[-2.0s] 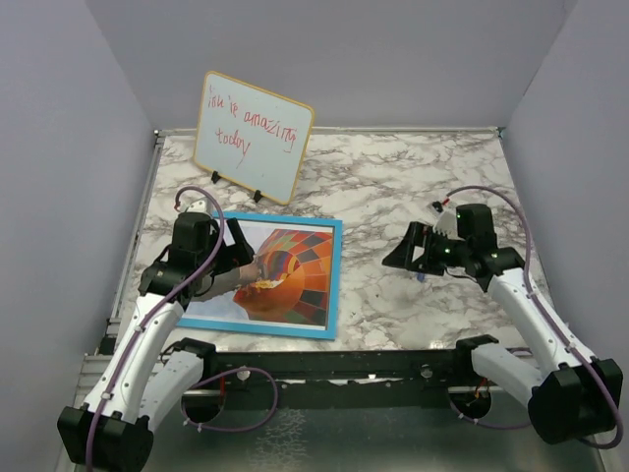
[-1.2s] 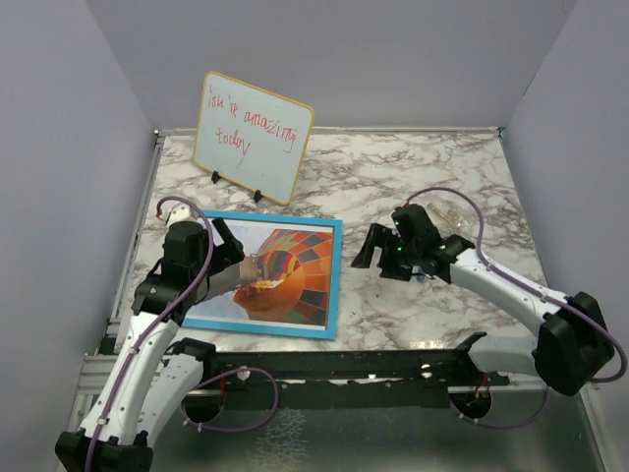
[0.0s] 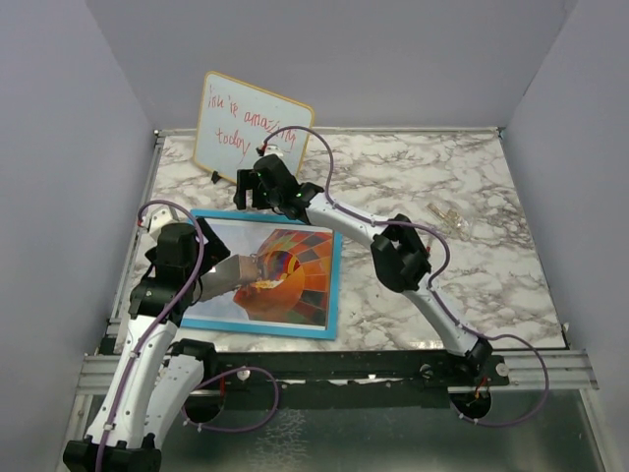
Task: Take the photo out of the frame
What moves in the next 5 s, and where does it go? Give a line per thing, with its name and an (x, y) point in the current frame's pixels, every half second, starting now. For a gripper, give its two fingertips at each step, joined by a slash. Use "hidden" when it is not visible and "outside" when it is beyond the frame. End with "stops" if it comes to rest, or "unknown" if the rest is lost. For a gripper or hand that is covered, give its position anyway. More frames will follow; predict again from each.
blue picture frame with balloon photo: (260, 273) (260, 273) (260, 273) (260, 273) (260, 273) (260, 273) (260, 273) (260, 273) (261, 274) (266, 273) (293, 265)
robot's right gripper: (235, 201)/(261, 199) (241, 211)/(267, 208) (255, 186)/(282, 184) (258, 194)/(285, 192) (283, 197)/(313, 197) (320, 237)/(346, 241) (328, 246)/(347, 248) (330, 246)/(343, 248) (333, 246)/(341, 247) (339, 247)/(342, 248) (380, 252)/(384, 254)

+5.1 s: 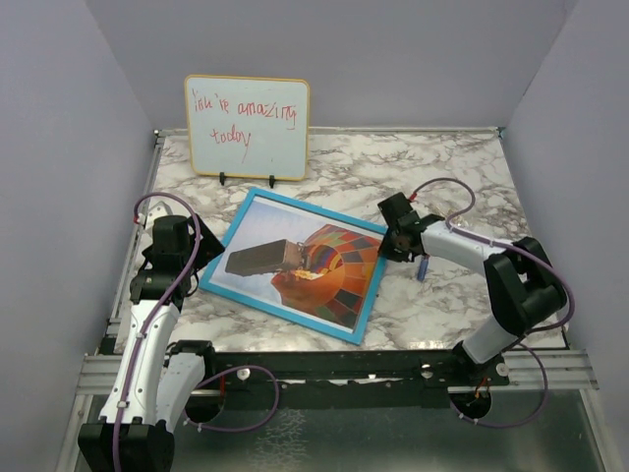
blue picture frame with balloon photo: (300, 263) (316, 271) (326, 277) stops
robot's left gripper: (186, 263)/(215, 241) (188, 262)/(218, 241) (233, 267)/(261, 251) (262, 300)/(289, 287) (260, 316)/(283, 301) (270, 315)/(283, 303) (270, 315)/(282, 302) (267, 312)/(277, 302) (264, 315)/(283, 294) (268, 309)/(280, 286) (243, 309)/(268, 286)
robot's right gripper: (383, 254)/(387, 256) (403, 269)/(406, 271) (411, 281)/(415, 284) (409, 282)/(413, 284) (409, 283)/(413, 285) (404, 279)/(418, 287) (407, 264)/(434, 282) (414, 260)/(442, 278) (409, 266)/(436, 281) (409, 269)/(435, 287) (345, 288)/(368, 281)

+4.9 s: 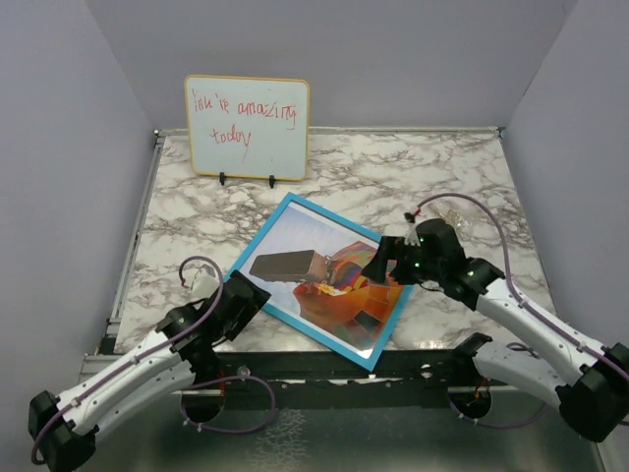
robot's left gripper: (246, 319)/(268, 295) (224, 282)/(254, 261) (220, 280)/(255, 266) (221, 280)/(254, 262) (221, 280)/(253, 262) (224, 281)/(256, 263) (225, 282)/(257, 264) (225, 283)/(258, 265) (227, 283)/(259, 266) stops
robot's right gripper: (363, 273)/(388, 274) (323, 319)/(343, 298) (315, 333)/(334, 312) (304, 344)/(318, 320) (305, 345)/(313, 329) (303, 345)/(309, 333) (307, 344)/(312, 333) (307, 339)/(311, 332) (307, 337)/(309, 333) stops

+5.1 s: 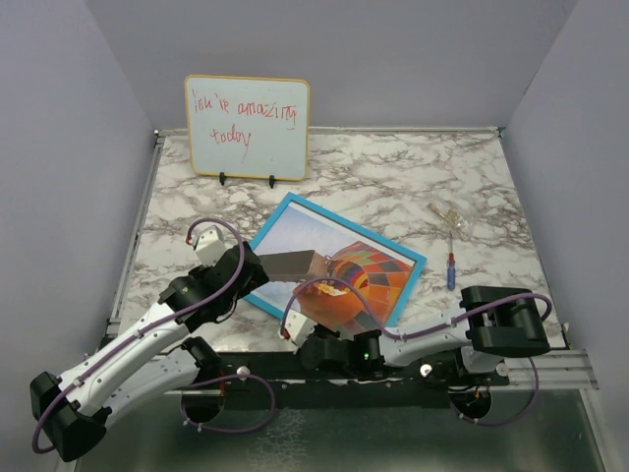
robot's left gripper: (229, 287)/(260, 270) (233, 290)/(264, 272) (235, 289)/(265, 271) (236, 290)/(265, 271) (236, 293)/(264, 272) (236, 292)/(263, 271) (236, 292)/(263, 271) (236, 292)/(263, 272) (246, 298)/(270, 276) (253, 298)/(273, 276) (265, 291)/(276, 277)
robot's right gripper: (305, 334)/(305, 334) (305, 339)/(315, 326) (309, 331)/(324, 315) (318, 344)/(331, 329) (320, 346)/(330, 334) (323, 347)/(331, 338) (326, 343)/(329, 338) (323, 340)/(327, 336) (317, 336)/(321, 333) (314, 334)/(319, 331) (312, 331)/(317, 328)

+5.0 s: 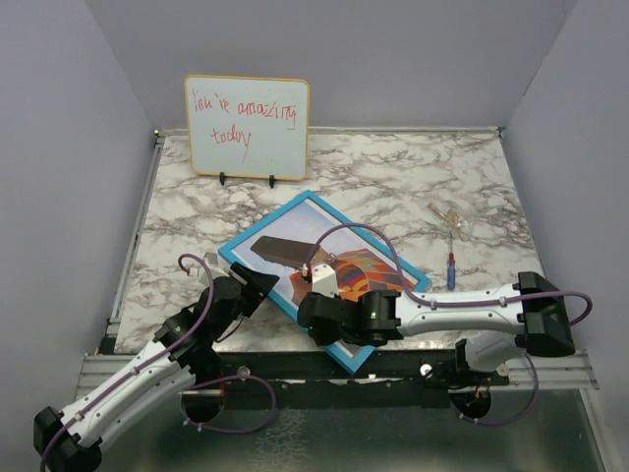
blue picture frame with balloon photo: (326, 275) (326, 275) (325, 274) (324, 273) (323, 273) (316, 269) (307, 263) stops
robot's left gripper: (266, 291)/(276, 277) (273, 285)/(281, 269) (274, 279)/(277, 269) (272, 283)/(279, 268) (273, 277)/(276, 270) (271, 276)/(274, 272) (263, 250)/(267, 245) (266, 236)/(271, 231) stops
robot's right gripper: (312, 331)/(317, 328) (311, 326)/(316, 324) (308, 322)/(313, 321) (306, 323)/(311, 321) (304, 323)/(308, 321) (298, 324)/(307, 320) (290, 312)/(322, 298) (291, 294)/(326, 271) (289, 312)/(315, 284) (290, 311)/(310, 291) (298, 309)/(313, 293)

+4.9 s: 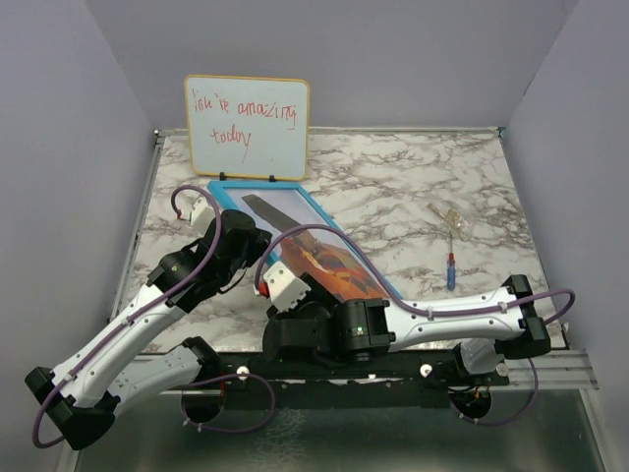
blue picture frame with balloon photo: (307, 260) (306, 260) (305, 261) (307, 266) (313, 246) (322, 229) (329, 222) (323, 220) (354, 209) (345, 213) (355, 230)
robot's left gripper: (264, 240)/(268, 234) (263, 240)/(268, 235) (262, 240)/(267, 234) (242, 244)/(261, 225) (227, 242)/(252, 217) (226, 243)/(251, 218) (234, 247)/(260, 224) (244, 252)/(269, 230) (248, 254)/(273, 233) stops
robot's right gripper: (296, 308)/(313, 291) (302, 307)/(314, 295) (306, 301)/(313, 294) (309, 302)/(316, 295) (318, 279)/(326, 273) (331, 259)/(340, 254) (334, 248)/(342, 244) (330, 236)/(338, 234) (360, 224)/(368, 225) (355, 222)/(363, 223) (380, 240)/(387, 242)

